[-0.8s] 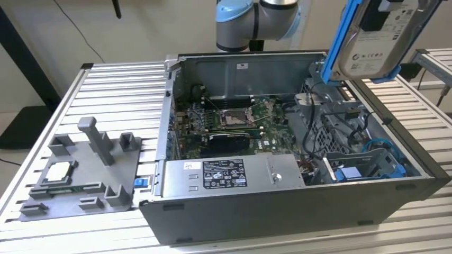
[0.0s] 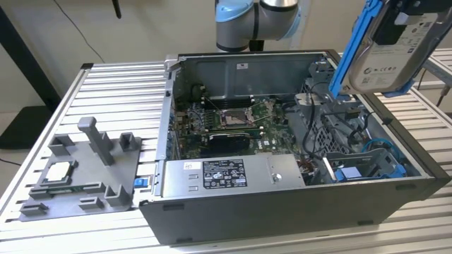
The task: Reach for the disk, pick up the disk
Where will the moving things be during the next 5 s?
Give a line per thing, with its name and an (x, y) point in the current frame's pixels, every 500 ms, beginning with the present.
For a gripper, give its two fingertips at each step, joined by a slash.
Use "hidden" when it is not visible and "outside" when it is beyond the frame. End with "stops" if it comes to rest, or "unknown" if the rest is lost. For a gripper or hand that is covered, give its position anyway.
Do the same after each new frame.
hard disk in blue caddy: (391, 41) (396, 50) (399, 59) (401, 69) (403, 81) (403, 91) (401, 99) (399, 107) (394, 113) (390, 119) (388, 123)
gripper: (376, 44)/(376, 44) (381, 56)/(381, 56) (382, 68)/(382, 68) (385, 80)/(385, 80) (389, 92)/(389, 92) (390, 102)/(390, 102) (388, 110)/(388, 110) (385, 116)/(385, 116) (381, 122)/(381, 122) (378, 127)/(378, 127) (376, 130)/(376, 130)

